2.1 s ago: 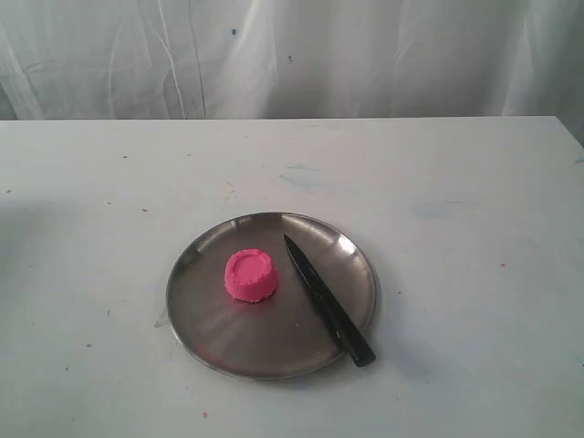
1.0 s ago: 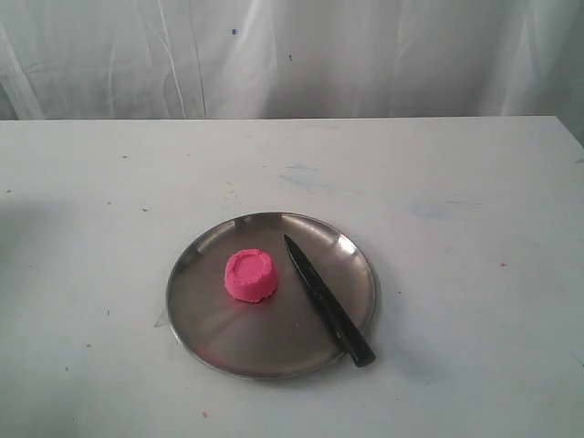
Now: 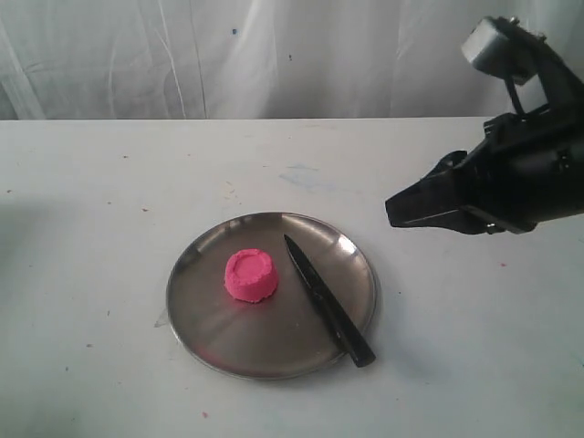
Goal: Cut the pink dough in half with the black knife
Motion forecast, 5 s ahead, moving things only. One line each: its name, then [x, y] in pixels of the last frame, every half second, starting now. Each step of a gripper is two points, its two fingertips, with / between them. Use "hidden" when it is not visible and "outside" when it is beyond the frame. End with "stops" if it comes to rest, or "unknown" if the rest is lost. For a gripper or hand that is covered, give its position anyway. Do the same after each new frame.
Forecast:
black knife: [328, 303] [328, 303] [328, 303] [328, 303] [328, 303] [328, 303] [326, 303] [326, 292] [327, 271] [338, 248] [306, 279]
robot's right gripper: [388, 213]/[402, 212] [376, 238]/[386, 240] [353, 263]/[371, 267] [337, 288]/[358, 290] [326, 312]/[347, 309] [321, 320]/[344, 315] [314, 329]/[336, 327] [320, 330]/[329, 330] [323, 308]/[332, 307] [346, 276]/[355, 271] [321, 307]/[331, 296]

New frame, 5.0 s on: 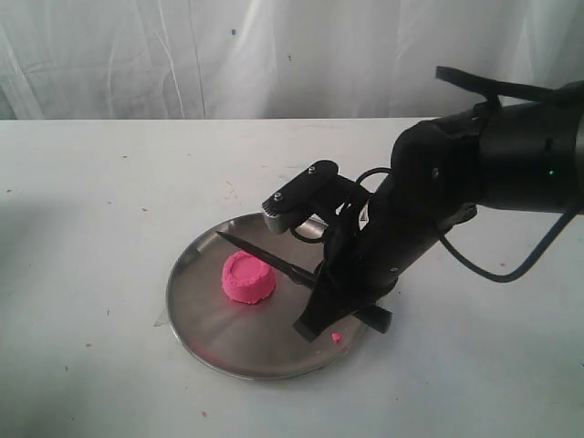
black knife: [306, 279] [294, 272] [279, 283] [275, 266] [260, 242] [266, 238] [268, 241] [271, 247] [283, 259] [290, 268] [290, 282]
robot's left gripper: outside outside outside outside outside outside outside outside [174, 303]/[175, 304] [193, 338]/[194, 338] [200, 247]/[202, 247]
robot's right gripper: [321, 307]/[331, 296] [309, 301]/[320, 291] [303, 321]/[314, 309] [287, 292]/[298, 281] [274, 273]/[287, 264] [280, 274]/[293, 265] [282, 278]/[295, 268] [282, 277]/[294, 268] [296, 290]/[308, 279] [302, 296]/[314, 285] [302, 310]/[313, 299]

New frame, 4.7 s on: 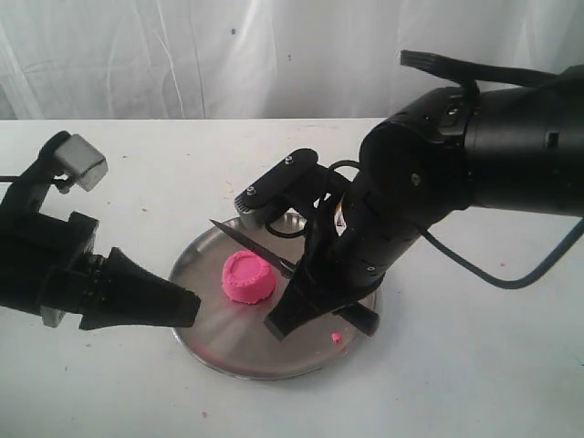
black knife: [296, 275] [286, 287] [281, 273] [278, 279] stops
robot's left gripper: [196, 317]/[197, 317] [198, 221]/[199, 221] [213, 215]/[214, 213] [219, 224]/[220, 223] [223, 233]/[224, 232] [224, 229]/[225, 228] [227, 235]/[228, 234] [229, 243]/[230, 242] [232, 247]/[233, 246] [223, 234]/[224, 233] [204, 236]/[206, 236]
robot's right gripper: [309, 304]/[321, 292] [299, 314]/[310, 303] [297, 296]/[307, 285] [295, 307]/[305, 295] [291, 301]/[300, 290] stops

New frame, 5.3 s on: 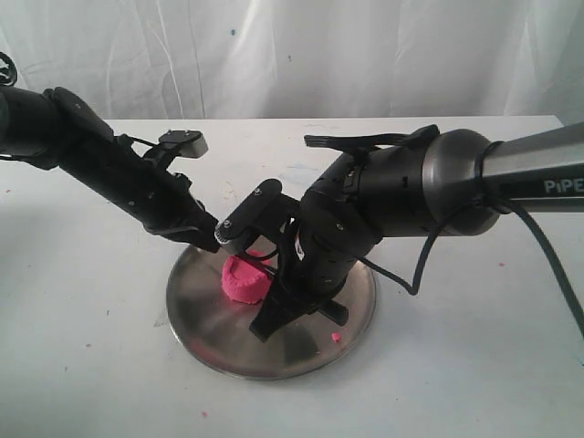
black knife: [277, 278] [278, 281] [279, 284] [279, 285] [279, 285] [279, 285] [278, 286] [278, 288] [278, 294] stops
robot's left gripper: [218, 245]/[220, 245] [224, 236]/[226, 237] [226, 242]/[228, 242] [226, 242]/[228, 242] [228, 249]/[230, 249] [228, 250]/[230, 250] [230, 249]/[232, 249] [229, 257]/[231, 257] [229, 247]/[231, 248] [226, 253]/[228, 253] [225, 257]/[227, 257]
robot's right gripper: [292, 301]/[302, 290] [293, 302]/[303, 291] [295, 306]/[304, 295] [296, 310]/[305, 299] [295, 308]/[304, 297] [295, 311]/[305, 300] [296, 318]/[306, 308] [292, 315]/[302, 304] [295, 324]/[304, 313] stops

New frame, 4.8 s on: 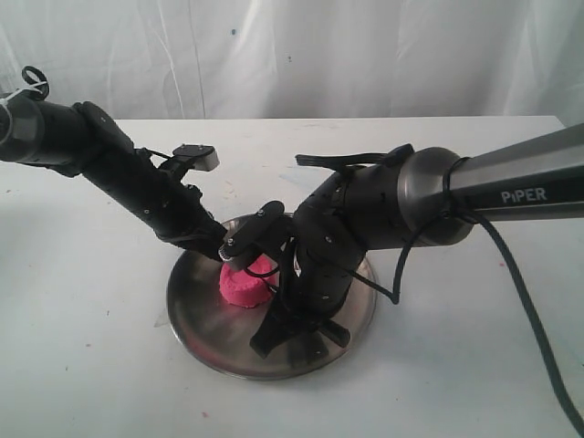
black knife: [278, 296] [280, 296] [282, 299] [288, 303] [296, 305] [304, 303] [312, 301] [313, 302] [310, 304] [312, 299] [319, 279]
robot's left gripper: [225, 256]/[227, 256] [224, 257]/[226, 257] [224, 258]/[226, 258] [218, 226]/[220, 227] [215, 221]/[217, 221] [216, 223]/[218, 224] stops
robot's right gripper: [295, 324]/[305, 314] [297, 324]/[307, 314] [300, 329]/[309, 319] [303, 333]/[312, 322] [321, 341]/[329, 330] [337, 343]/[346, 331] [338, 335]/[347, 323] [324, 346]/[333, 334] [315, 353]/[324, 341] [335, 325]/[343, 314] [335, 318]/[344, 307]

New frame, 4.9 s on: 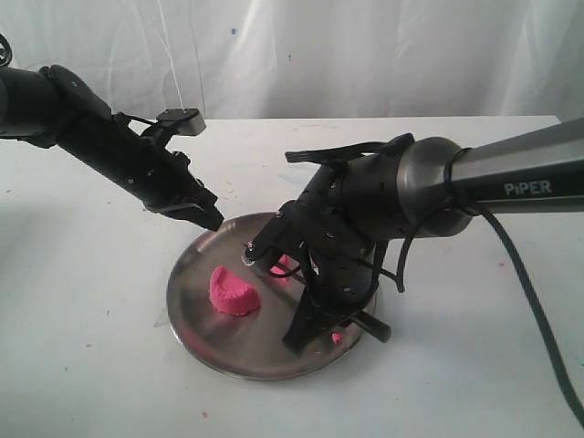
black knife: [317, 292] [328, 226] [336, 217] [343, 208] [343, 217] [339, 234] [324, 269] [316, 279] [308, 287] [298, 293] [295, 296]
robot's left gripper: [219, 224]/[221, 224] [221, 221]/[224, 222] [222, 214]/[224, 214] [222, 213]/[224, 214] [222, 213]/[224, 213] [222, 213]/[224, 213] [222, 213]/[224, 213] [222, 213]/[224, 213] [217, 197]/[219, 198] [212, 186]/[214, 186] [211, 184]/[213, 184]
robot's right gripper: [337, 320]/[346, 308] [342, 263]/[354, 253] [351, 233]/[366, 229] [334, 250]/[350, 249] [339, 259]/[353, 261] [322, 269]/[336, 272] [302, 312]/[315, 315] [295, 311]/[306, 315] [293, 317]/[304, 321] [292, 303]/[313, 313] [297, 265]/[318, 274]

